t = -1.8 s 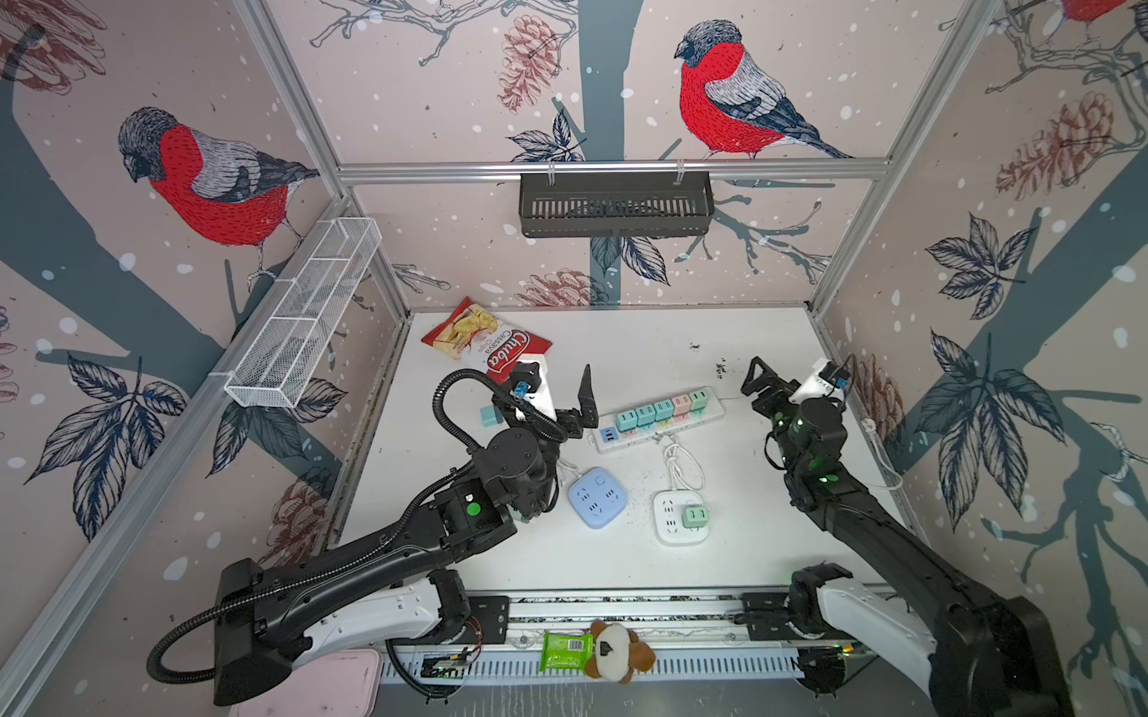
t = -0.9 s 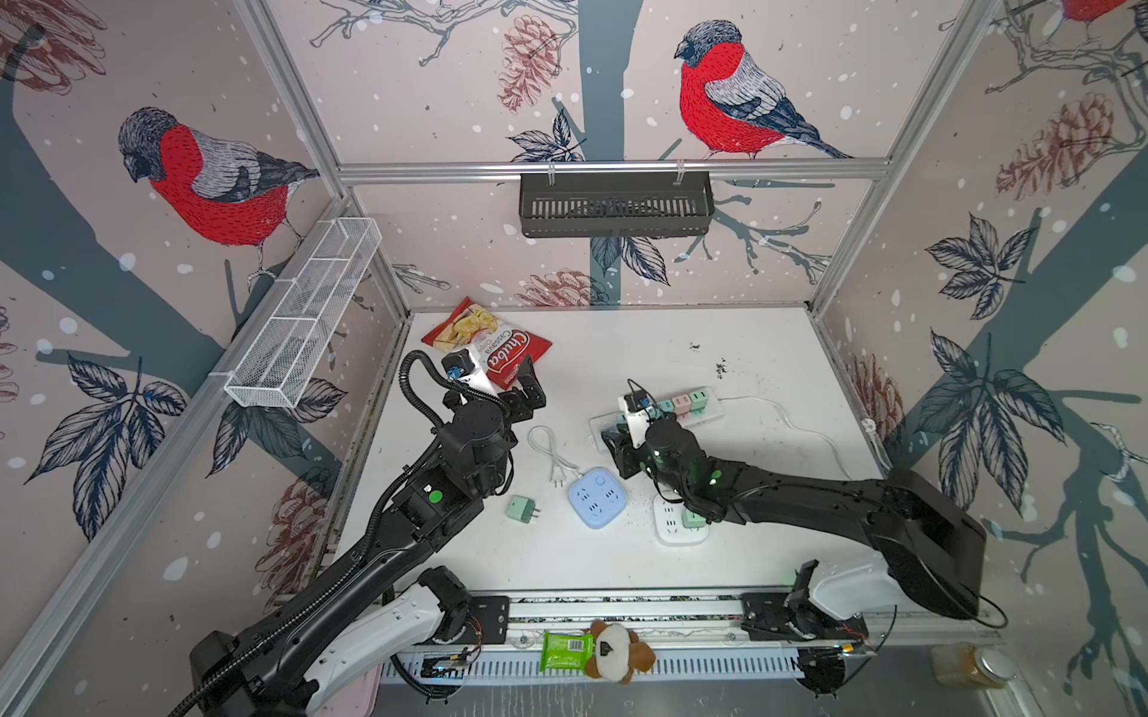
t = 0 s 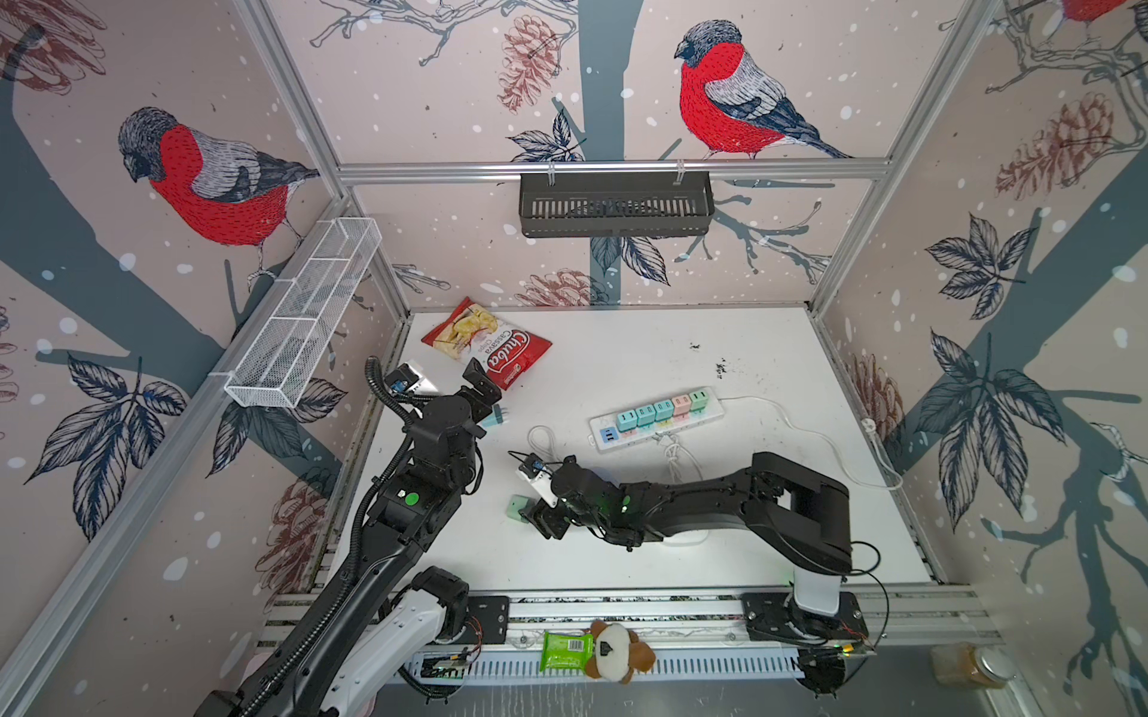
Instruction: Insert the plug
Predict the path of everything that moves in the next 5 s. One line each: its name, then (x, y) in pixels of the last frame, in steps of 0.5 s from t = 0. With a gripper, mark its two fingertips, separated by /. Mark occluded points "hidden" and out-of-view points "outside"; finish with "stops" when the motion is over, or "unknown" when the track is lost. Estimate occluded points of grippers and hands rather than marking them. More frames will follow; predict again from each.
light green plug adapter: (520, 509) (518, 511) (528, 511) (578, 473) (659, 411) (712, 408) (707, 427) (692, 433) (686, 438) stops
robot's left gripper: (433, 391)/(475, 361) (435, 393)/(476, 363) (437, 392)/(478, 363) (445, 393)/(485, 366) (483, 376)/(525, 364) (545, 364)/(581, 368) (584, 375)/(619, 394) (627, 388)/(658, 419) (657, 404)/(685, 438) (659, 403)/(687, 435) (667, 407)/(692, 435)
robot's right gripper: (519, 513)/(538, 486) (510, 527)/(526, 501) (520, 528)/(531, 509) (568, 488)/(582, 471) (655, 397)/(675, 387) (697, 414)/(718, 404) (692, 431)/(712, 417) (676, 437)/(695, 421) (667, 442)/(685, 425) stops

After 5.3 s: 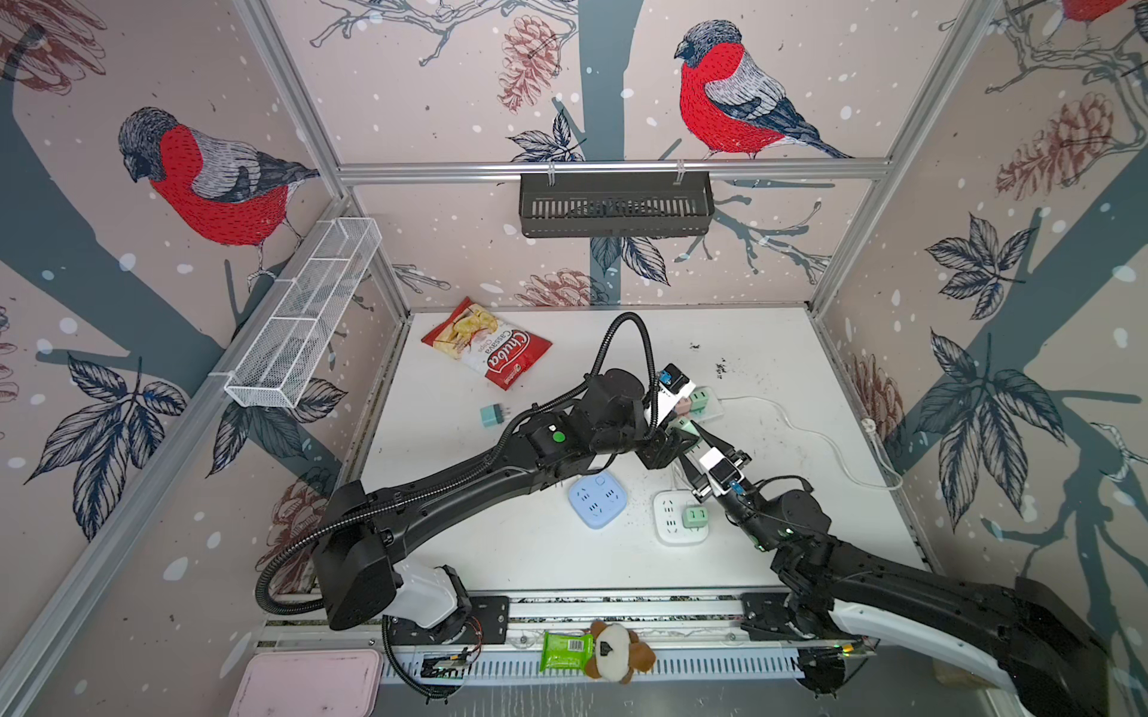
robot's left gripper: (677, 417)/(697, 440) (684, 424)/(693, 435) (625, 391)/(637, 400) (636, 403)/(645, 415) (661, 442)/(666, 456) (661, 464)/(666, 479) (668, 479)/(672, 493) (674, 484)/(678, 499) (678, 502)/(682, 516) stops
robot's right gripper: (670, 440)/(689, 423) (668, 443)/(697, 419) (695, 419)/(735, 393) (711, 422)/(745, 399) (717, 419)/(753, 400) (720, 413)/(758, 395) (721, 412)/(759, 394) (741, 387)/(786, 385) (767, 372)/(805, 382) stops

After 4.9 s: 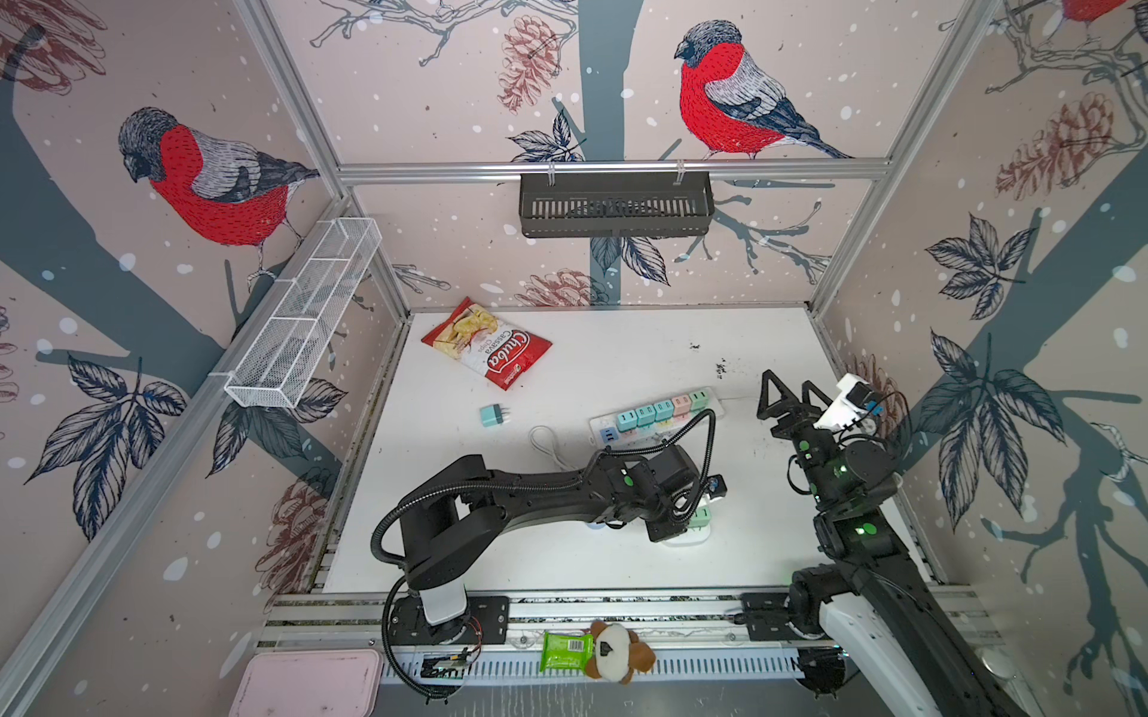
robot's left gripper: (680, 510)/(684, 524) (681, 509)/(685, 523) (665, 457)/(687, 505) (483, 386)/(532, 388) (468, 400)/(514, 401) (433, 417)/(479, 404) (419, 419)/(462, 400) (426, 405)/(470, 392) (439, 414)/(483, 408) (443, 405)/(488, 400) (443, 405)/(488, 399)
robot's right gripper: (767, 372)/(804, 382) (767, 372)/(804, 382) (764, 372)/(801, 384) (764, 372)/(805, 392) (767, 400)/(813, 418) (755, 426)/(805, 433) (737, 404)/(786, 406) (757, 402)/(806, 408) stops

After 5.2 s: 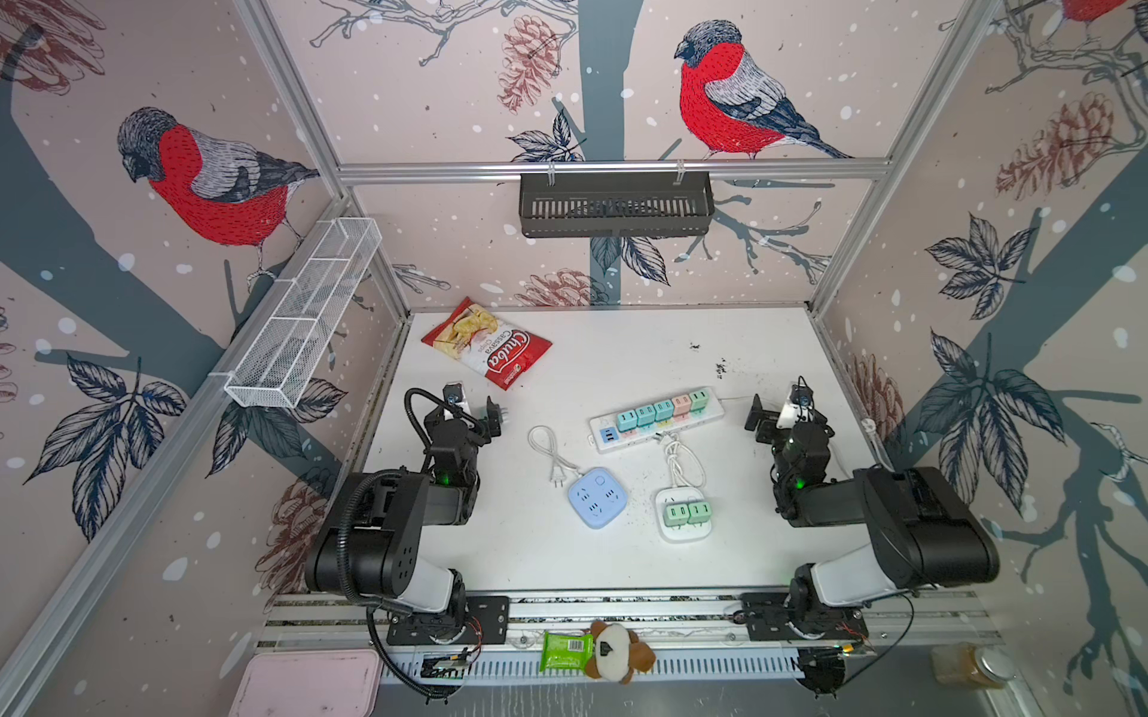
teal plug adapter: (491, 414) (491, 414) hidden (491, 414) (491, 414) (491, 414) (486, 419) (481, 427) (481, 423) (509, 419) (538, 414)
robot's left gripper: (443, 405)/(487, 399) (431, 409)/(476, 397) (437, 392)/(484, 383) (406, 416)/(447, 389) (402, 437)/(439, 407) (403, 437)/(439, 406) (402, 433)/(439, 403) (404, 433)/(441, 403) (404, 432)/(441, 402) (404, 428)/(437, 394) (465, 413)/(493, 405)
robot's right gripper: (757, 397)/(803, 404) (763, 375)/(812, 384) (732, 318)/(770, 329) (571, 347)/(599, 327) (493, 404)/(511, 378) (484, 423)/(499, 397) (481, 432)/(492, 410) (480, 442)/(490, 421) (477, 433)/(485, 421) (491, 431)/(500, 416) (533, 428)/(543, 410)

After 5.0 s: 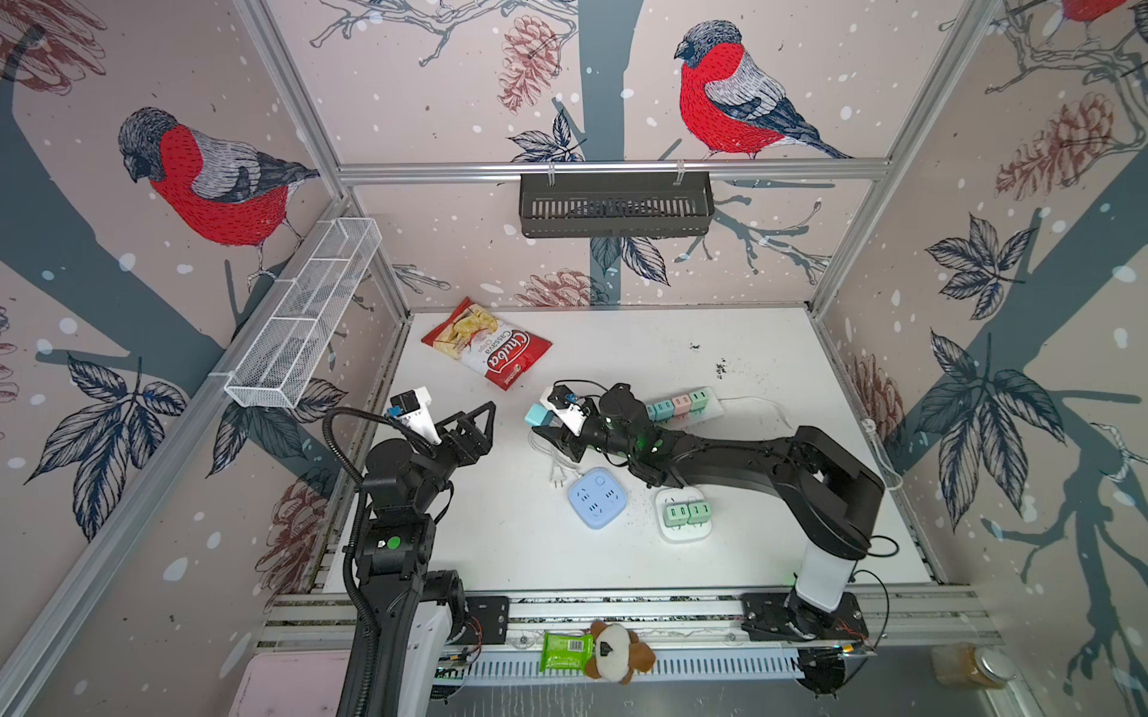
teal plug adapter: (538, 414) (537, 424) (533, 429) (537, 434) (560, 444) (587, 470) (603, 480) stops
robot's left gripper: (466, 413)/(493, 405) (503, 419)/(522, 413) (526, 422)/(538, 419) (533, 415)/(540, 415) (560, 434)/(570, 439) (590, 465)/(599, 475) (607, 478)/(616, 489) stops
robot's right gripper: (533, 428)/(543, 410) (531, 435)/(541, 415) (523, 441)/(533, 420) (536, 445)/(555, 414) (643, 402)/(675, 381) (716, 394)/(752, 392) (738, 395)/(773, 401) stops

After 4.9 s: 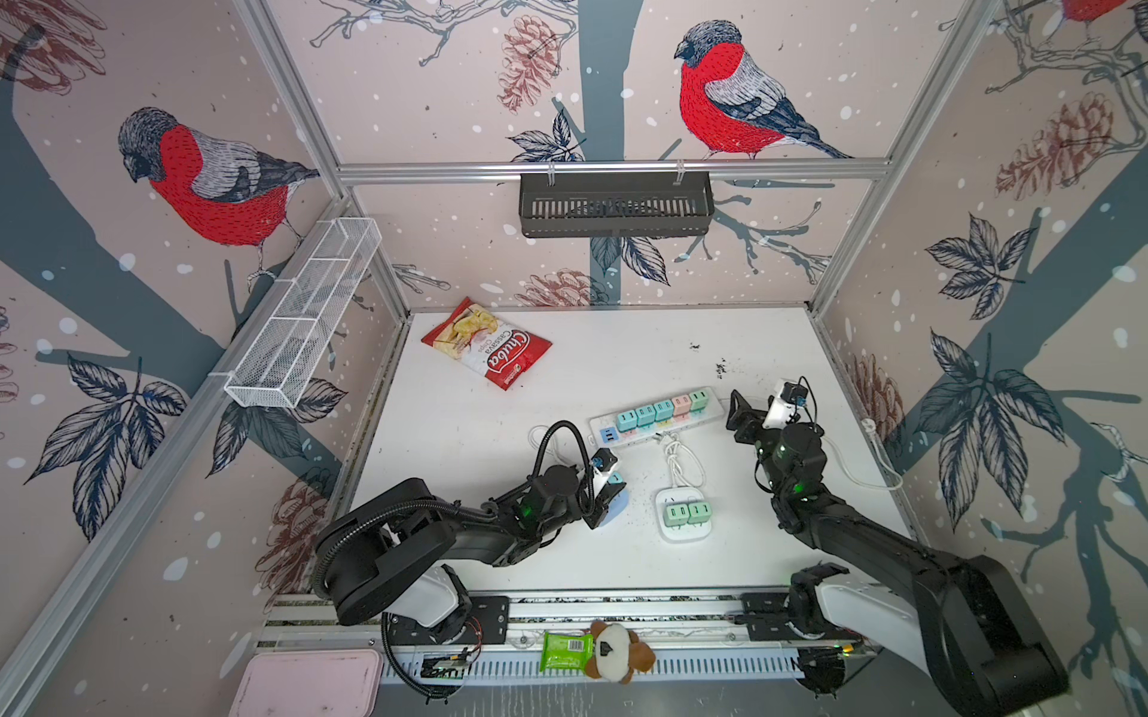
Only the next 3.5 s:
robot's left gripper: (615, 475)/(624, 486) (615, 475)/(624, 486) (619, 471)/(628, 481) (623, 472)/(631, 482) (601, 447)/(635, 481) (477, 397)/(525, 398) (436, 421)/(482, 411) (432, 410)/(476, 400)
robot's right gripper: (734, 392)/(768, 398) (734, 392)/(769, 398) (734, 393)/(769, 398) (734, 393)/(769, 399) (734, 392)/(777, 400) (771, 396)/(815, 418) (786, 413)/(836, 433) (757, 406)/(804, 412)

